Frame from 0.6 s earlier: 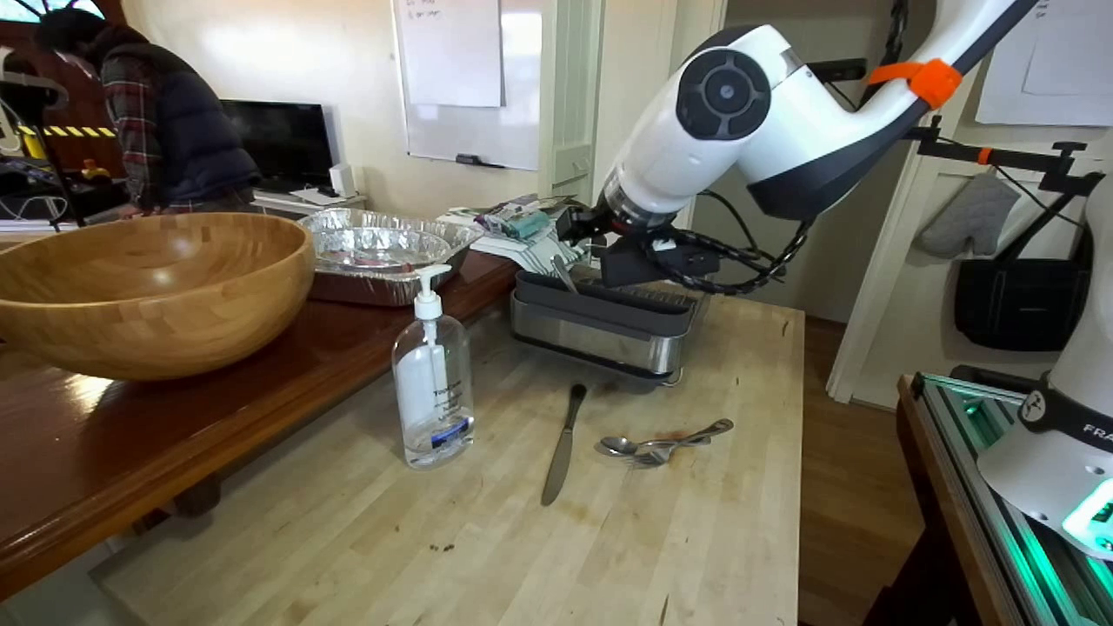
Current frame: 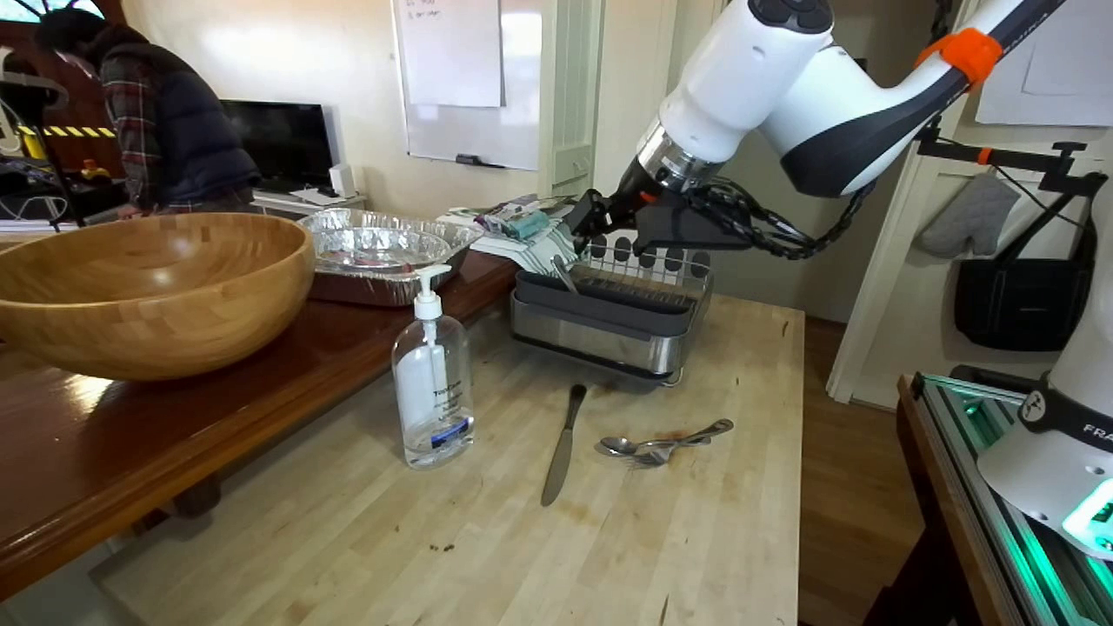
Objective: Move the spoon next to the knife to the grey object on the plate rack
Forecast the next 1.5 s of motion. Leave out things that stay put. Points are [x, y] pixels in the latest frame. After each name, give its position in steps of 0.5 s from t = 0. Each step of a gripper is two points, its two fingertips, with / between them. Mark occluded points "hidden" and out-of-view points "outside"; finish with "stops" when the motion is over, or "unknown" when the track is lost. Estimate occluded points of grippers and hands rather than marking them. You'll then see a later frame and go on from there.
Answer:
gripper: [632, 251]/[579, 249] [654, 269]/[600, 269] [674, 277]/[620, 278] [702, 271]/[652, 281]

